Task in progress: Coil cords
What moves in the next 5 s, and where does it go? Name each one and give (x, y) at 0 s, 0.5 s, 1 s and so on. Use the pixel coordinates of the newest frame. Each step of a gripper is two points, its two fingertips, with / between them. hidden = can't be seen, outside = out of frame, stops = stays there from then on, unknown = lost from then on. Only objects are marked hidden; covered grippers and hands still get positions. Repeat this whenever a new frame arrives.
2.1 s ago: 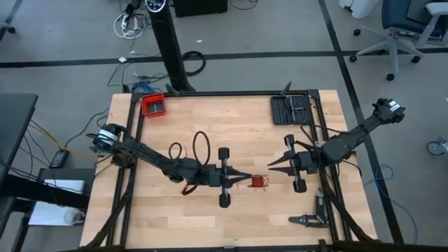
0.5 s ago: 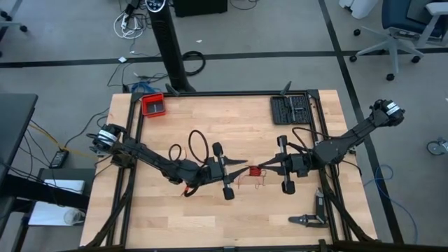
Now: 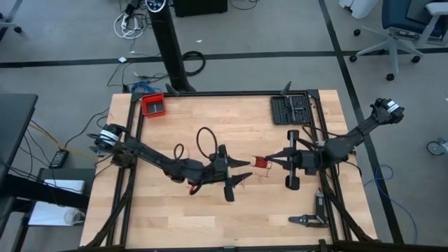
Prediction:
spool of red wire: (261, 162) (260, 158) (260, 158) (263, 157) (264, 160) (264, 163) (260, 159) (254, 151) (250, 151) (250, 152) (251, 154)
robot's left gripper: (250, 162)/(252, 172) (262, 169)/(264, 178) (264, 170)/(265, 174) (259, 171)/(259, 172) (249, 167)/(249, 167) (239, 161)/(239, 161) (243, 165)/(243, 165) (251, 166)/(251, 166) (258, 163)/(258, 163) (259, 160)/(259, 160) (261, 158)/(261, 158)
robot's right gripper: (266, 158)/(266, 158) (266, 154)/(266, 154) (266, 154)/(266, 154) (268, 153)/(268, 153) (270, 155)/(270, 155) (270, 157)/(270, 157) (265, 155)/(265, 154) (258, 147)/(258, 147) (254, 146)/(254, 146) (254, 149)/(254, 149) (256, 152)/(256, 152)

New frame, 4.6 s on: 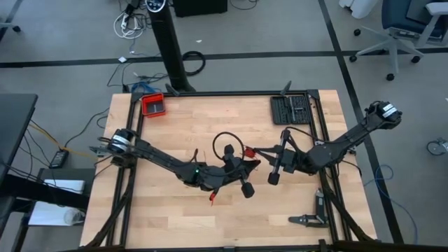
spool of red wire: (250, 153) (252, 155) (254, 157) (256, 160) (257, 162) (254, 161) (247, 158) (243, 157) (243, 156) (243, 153) (243, 149)
robot's left gripper: (260, 161)/(260, 161) (259, 158)/(259, 158) (248, 152)/(250, 154) (238, 151)/(241, 153) (234, 149)/(236, 151) (234, 149)/(236, 151) (239, 152)/(241, 155) (240, 151)/(242, 153) (244, 150)/(244, 151) (244, 152)/(244, 152) (250, 154)/(250, 154)
robot's right gripper: (254, 150)/(254, 150) (257, 152)/(257, 152) (260, 155)/(260, 155) (264, 156)/(264, 156) (262, 158)/(262, 158) (258, 159)/(258, 159) (251, 154)/(251, 154) (247, 153)/(247, 153) (247, 154)/(247, 154) (248, 150)/(248, 150) (249, 146)/(249, 146)

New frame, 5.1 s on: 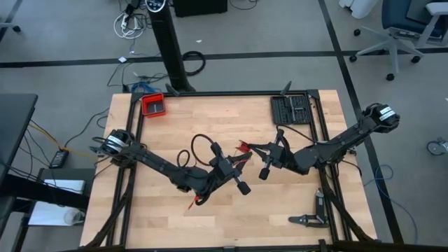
spool of red wire: (244, 148) (246, 147) (248, 146) (250, 146) (252, 148) (253, 149) stops
robot's left gripper: (252, 153)/(252, 153) (257, 155)/(257, 155) (259, 156)/(259, 156) (259, 157)/(259, 157) (257, 155)/(257, 155) (251, 150)/(251, 150) (237, 144)/(237, 144) (241, 151)/(241, 151) (251, 170)/(251, 170) (259, 181)/(259, 181) (250, 162)/(250, 162)
robot's right gripper: (249, 145)/(249, 145) (252, 140)/(252, 139) (253, 141)/(253, 141) (255, 144)/(255, 144) (259, 146)/(259, 146) (261, 148)/(261, 148) (261, 151)/(261, 151) (260, 151)/(260, 151) (261, 146)/(261, 146) stops

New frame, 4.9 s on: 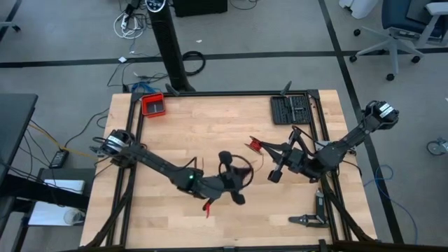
spool of red wire: (255, 146) (257, 151) (256, 160) (256, 168) (255, 163) (255, 149) (253, 141) (253, 139) (251, 143) (253, 141) (255, 155)
robot's left gripper: (253, 169)/(253, 169) (236, 145)/(236, 145) (241, 147)/(241, 147) (238, 145)/(238, 145) (237, 144)/(237, 144) (245, 148)/(245, 148) (254, 150)/(254, 150) (258, 153)/(258, 153) (258, 153)/(258, 153) (257, 152)/(257, 152) (248, 146)/(248, 146)
robot's right gripper: (261, 144)/(261, 144) (264, 151)/(264, 151) (263, 158)/(263, 158) (261, 167)/(261, 167) (260, 162)/(260, 162) (259, 148)/(259, 148) (258, 139)/(258, 139) (259, 136)/(259, 136) (257, 140)/(257, 140) (259, 139)/(259, 139) (261, 152)/(261, 152)

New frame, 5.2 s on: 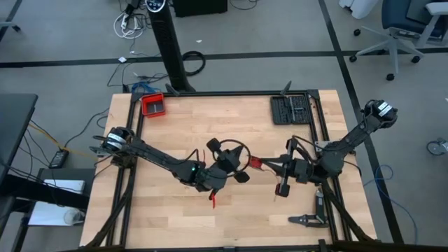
spool of red wire: (255, 163) (260, 165) (270, 150) (264, 145) (263, 142) (262, 139) (262, 136) (263, 136) (264, 135) (264, 137) (265, 142)
robot's left gripper: (244, 145)/(244, 145) (244, 147)/(244, 147) (262, 166)/(262, 166) (265, 159)/(267, 163) (268, 163)/(270, 169) (269, 164)/(271, 170) (269, 165)/(271, 170) (270, 167)/(270, 168) (270, 170)/(270, 172) (269, 165)/(270, 169) (269, 170)/(269, 170)
robot's right gripper: (261, 160)/(261, 160) (267, 162)/(267, 162) (278, 149)/(278, 149) (271, 144)/(272, 144) (270, 142)/(270, 142) (268, 140)/(268, 140) (269, 135)/(269, 135) stops

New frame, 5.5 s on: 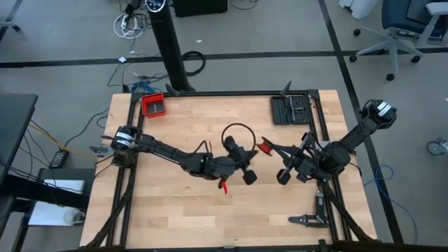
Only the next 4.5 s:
spool of red wire: (265, 147) (263, 155) (261, 149) (258, 144) (257, 145) (255, 146) (254, 151) (254, 160) (253, 168) hidden
robot's left gripper: (258, 152)/(258, 152) (246, 143)/(246, 143) (251, 150)/(251, 150) (255, 149)/(255, 149) (259, 149)/(259, 150) (259, 151)/(259, 151) (259, 156)/(259, 156) (257, 164)/(257, 164) (255, 169)/(255, 169) (253, 174)/(253, 174)
robot's right gripper: (273, 146)/(273, 146) (271, 153)/(271, 153) (267, 149)/(267, 149) (264, 142)/(264, 142) (263, 142)/(263, 142) (262, 143)/(262, 143) (260, 147)/(260, 147) (258, 157)/(258, 157) (253, 165)/(253, 165) (249, 168)/(249, 168)

